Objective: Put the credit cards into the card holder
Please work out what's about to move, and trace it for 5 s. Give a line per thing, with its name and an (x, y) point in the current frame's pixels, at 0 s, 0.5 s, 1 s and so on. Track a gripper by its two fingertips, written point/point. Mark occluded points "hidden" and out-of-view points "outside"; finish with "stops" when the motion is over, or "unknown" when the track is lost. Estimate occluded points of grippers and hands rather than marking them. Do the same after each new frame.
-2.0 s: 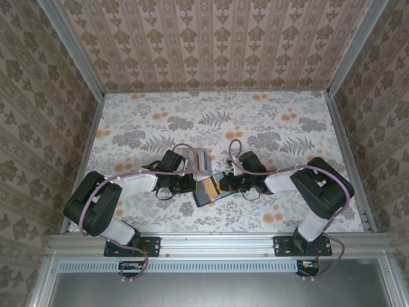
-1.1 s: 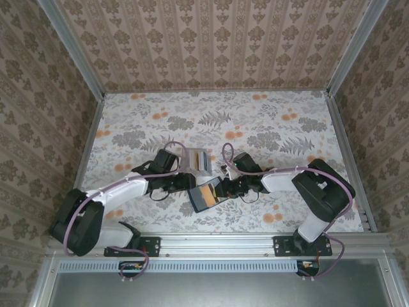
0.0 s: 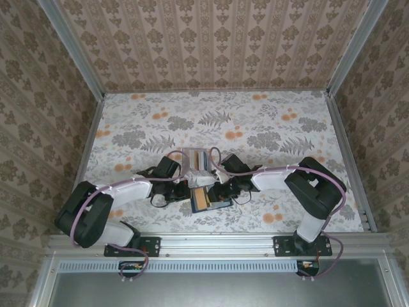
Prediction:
dark blue card holder: (211, 198) (211, 198) (212, 198) (206, 191) (204, 190) (205, 190) stops
orange card with black stripe: (203, 198) (202, 198) (202, 198) (197, 193) (195, 192) (196, 192) stops
robot's left gripper: (189, 196)/(189, 196) (190, 196)/(190, 196) (191, 195)/(191, 195) (185, 190)/(187, 190) (179, 187)/(182, 186) (182, 189)/(184, 189) (185, 191)/(187, 190) stops
robot's right gripper: (208, 201)/(211, 201) (210, 200)/(215, 200) (203, 203)/(209, 202) (209, 198)/(221, 196) (213, 194)/(222, 193) (212, 196)/(221, 195) (211, 195)/(217, 194) (207, 193)/(215, 191) (215, 194)/(224, 193) (215, 194)/(222, 193) (217, 195)/(221, 194)

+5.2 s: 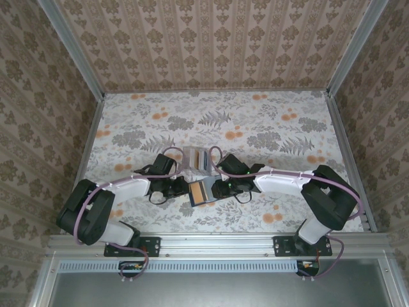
white card tray: (197, 161) (197, 161) (197, 161) (197, 161) (197, 161) (197, 161) (197, 161) (202, 159) (209, 158) (220, 156) (228, 155)
robot's left gripper: (187, 192)/(188, 191) (187, 192)/(189, 191) (187, 191)/(189, 190) (187, 190)/(190, 190) (186, 191)/(189, 189) (167, 178)/(177, 173) (148, 164)/(163, 155) (144, 164)/(161, 153) (147, 162)/(164, 151) (168, 154)/(184, 147) (174, 154)/(191, 148)
robot's right gripper: (214, 194)/(219, 192) (208, 192)/(215, 191) (202, 190)/(208, 189) (202, 193)/(209, 192) (202, 193)/(210, 190) (196, 156)/(213, 153) (191, 156)/(213, 150) (193, 158)/(213, 150) (207, 154)/(224, 148) (219, 152)/(229, 150) (227, 149)/(231, 148)

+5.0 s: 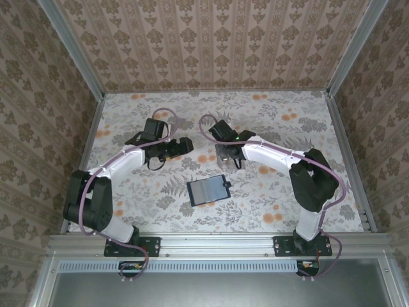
orange credit card: hidden (227, 158) (223, 168) (218, 178) (214, 187) (216, 187) (215, 186) (212, 185) (212, 187) stops
robot's left gripper: (174, 154)/(191, 148) (173, 161)/(190, 156) (179, 179)/(194, 176) (184, 187)/(192, 186) (188, 191)/(194, 190) stops
robot's right gripper: (227, 149)/(230, 148) (226, 147)/(228, 147) (218, 163)/(219, 162) (216, 186)/(216, 186) (215, 184)/(216, 184) (218, 184)/(219, 184) (217, 184)/(217, 184) (210, 181)/(212, 181) (217, 188)/(220, 188) (211, 195)/(216, 194) (214, 192)/(222, 191)

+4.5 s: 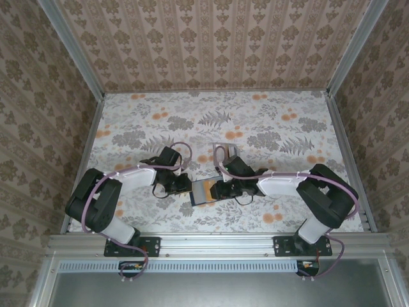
orange credit card: (212, 189) (210, 189) (208, 189) (206, 189) (205, 188) (203, 189) (202, 189) hidden hidden hidden hidden
robot's left gripper: (188, 191)/(190, 190) (188, 191)/(190, 190) (189, 190)/(191, 189) (189, 190)/(191, 189) (189, 189)/(191, 189) (190, 189)/(192, 189) (189, 189)/(190, 189) (178, 185)/(179, 184) stops
robot's right gripper: (211, 195)/(216, 194) (214, 192)/(221, 191) (214, 191)/(217, 191) (213, 189)/(214, 189) (212, 188)/(213, 188) (207, 193)/(211, 192) (206, 193)/(213, 191) (196, 193)/(208, 186) (199, 198)/(212, 189) (199, 197)/(211, 189) (197, 195)/(211, 187)

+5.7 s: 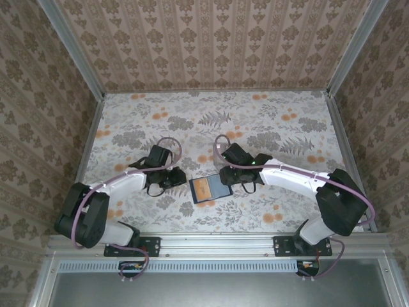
robot's right gripper: (224, 177)/(236, 174) (216, 191)/(227, 189) (217, 192)/(228, 190) (219, 192)/(229, 190) (214, 193)/(221, 192) (214, 190)/(223, 190) (218, 192)/(228, 192) (217, 193)/(226, 193) (217, 193)/(223, 193) (216, 192)/(222, 191) (207, 190)/(214, 190)

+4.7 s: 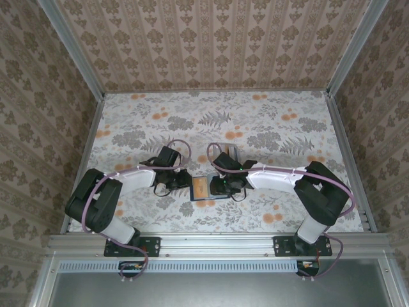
dark blue card holder: (210, 188) (210, 188) (211, 187) (212, 187) (213, 187) (216, 187) stops
orange credit card: (200, 188) (201, 188) (201, 187) (202, 187) (204, 187) (205, 187) stops
robot's left gripper: (189, 184)/(191, 184) (189, 184)/(191, 184) (190, 184)/(192, 184) (191, 184)/(193, 183) (193, 184)/(195, 184) (196, 180)/(198, 179) (198, 181)/(200, 180) (200, 179)/(202, 178) (202, 179)/(204, 178) stops
robot's right gripper: (213, 191)/(220, 191) (204, 188)/(210, 188) (204, 187)/(208, 187) (204, 185)/(208, 185) (205, 185)/(206, 185) (206, 186)/(206, 186) (208, 186)/(208, 186) stops

